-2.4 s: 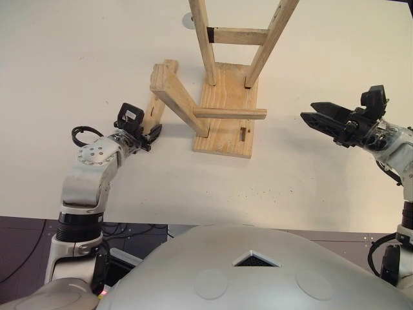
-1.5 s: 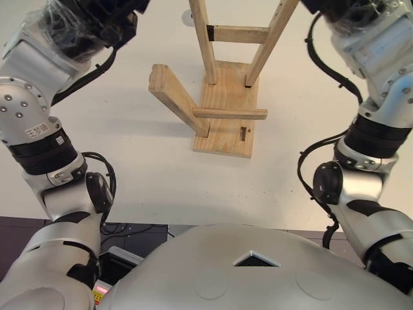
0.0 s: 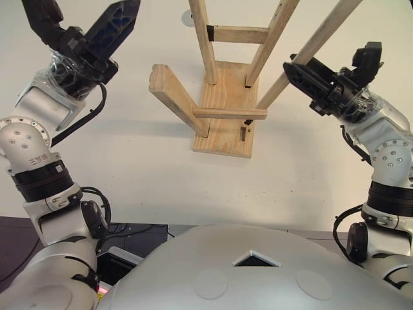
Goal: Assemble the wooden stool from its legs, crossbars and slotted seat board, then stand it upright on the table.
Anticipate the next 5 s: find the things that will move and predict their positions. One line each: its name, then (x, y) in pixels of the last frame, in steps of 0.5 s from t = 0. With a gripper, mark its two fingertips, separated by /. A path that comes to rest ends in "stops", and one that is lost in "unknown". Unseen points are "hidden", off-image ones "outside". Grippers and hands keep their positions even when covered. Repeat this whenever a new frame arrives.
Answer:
wooden stool leg: (308, 54) (301, 78) (294, 103) (279, 95) (266, 90) (256, 83) (255, 87) (250, 82) (248, 79) (245, 76) (247, 74)
wooden stool frame with slotted seat: (219, 85) (217, 81) (215, 76) (213, 78) (207, 77) (200, 74) (205, 69) (204, 65) (203, 63) (202, 60) (204, 59)
left gripper: (132, 0)/(140, 0) (136, 6)/(144, 5) (141, 13)/(147, 10) (168, 39)/(175, 37) (177, 24)/(184, 22) (187, 4)/(193, 2) outside (227, 56)/(226, 94) (225, 69)/(225, 94) (223, 81)/(224, 93) (226, 83)/(228, 92)
right gripper: (283, 64)/(290, 56) (278, 90)/(284, 75) (273, 116)/(278, 94) (257, 114)/(261, 91) (247, 111)/(249, 88) (239, 107)/(239, 83) (237, 106)/(242, 84) (232, 101)/(238, 80) (230, 99)/(237, 77) (228, 97)/(235, 75) (228, 110)/(235, 90)

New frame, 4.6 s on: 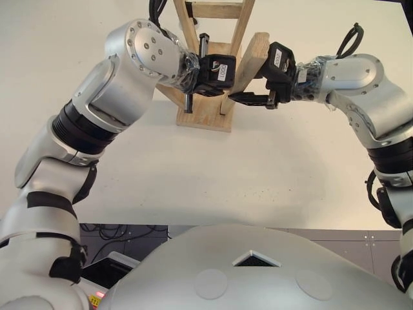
wooden stool leg: (245, 75) (248, 74) (250, 75) (248, 81) (248, 81) (248, 81) (247, 79) (247, 77) (241, 68) (250, 79) (247, 89)
wooden stool frame with slotted seat: (202, 59) (205, 59) (207, 59) (208, 62) (208, 62) (208, 62) (207, 61) (206, 60) (200, 56) (209, 63) (211, 67)
left gripper: (223, 84)/(224, 93) (227, 83)/(229, 92) (231, 81)/(232, 94) (229, 72)/(227, 101) (221, 72)/(219, 97) (212, 72)/(210, 93) (214, 75)/(213, 91) (216, 78)/(215, 88) (212, 73)/(212, 83) (222, 81)/(221, 90) (229, 82)/(224, 114)
right gripper: (228, 96)/(234, 75) (228, 113)/(235, 94) (229, 127)/(238, 108) (232, 129)/(249, 103) (229, 117)/(244, 94) (226, 106)/(240, 85) (227, 102)/(240, 82) (228, 99)/(239, 79) (224, 93)/(234, 74) (232, 119)/(243, 93) (242, 137)/(254, 107)

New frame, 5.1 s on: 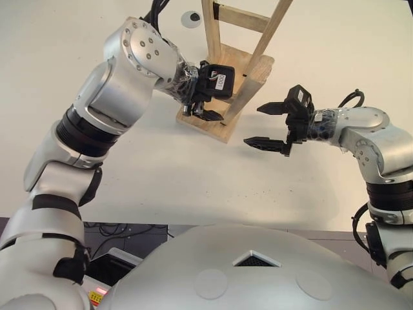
wooden stool leg: (246, 91) (245, 92) (265, 96) (303, 71) (303, 71) (267, 43) (256, 38) (254, 37) stops
wooden stool frame with slotted seat: (211, 68) (210, 68) (219, 71) (223, 91) (223, 90) (208, 89) (210, 86) (210, 85) (212, 76) (213, 71) (214, 67)
left gripper: (230, 81)/(224, 119) (232, 0)/(240, 47) (172, 45)/(192, 73) (224, 120)/(229, 158) (126, 31)/(154, 47) (182, 67)/(197, 93) (153, 92)/(168, 118) (168, 111)/(178, 130) (168, 102)/(176, 116) (155, 96)/(165, 110) (140, 94)/(153, 107)
right gripper: (243, 140)/(256, 109) (243, 142)/(257, 110) (245, 150)/(257, 118) (272, 112)/(291, 85) (255, 176)/(260, 141) (246, 136)/(260, 110) (254, 129)/(268, 101) (253, 123)/(263, 105) (259, 109)/(267, 95) (274, 100)/(279, 87) (292, 94)/(293, 81)

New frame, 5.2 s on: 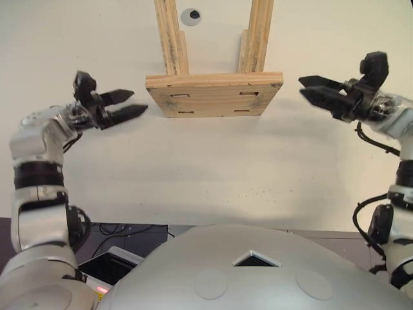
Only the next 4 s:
wooden stool leg: (254, 36) hidden hidden hidden hidden (246, 13) stops
wooden stool frame with slotted seat: (214, 66) (216, 54) (217, 43) (220, 26) (221, 16) stops
left gripper: (134, 92)/(148, 106) (138, 77)/(150, 87) (141, 61)/(152, 68) outside outside outside (92, 41)/(128, 26) (116, 34)/(146, 25) (122, 45)/(152, 36)
right gripper: (299, 91)/(298, 79) (292, 80)/(296, 70) (285, 69)/(295, 60) outside outside outside (298, 36)/(337, 44) (292, 32)/(327, 32) (300, 21)/(338, 20)

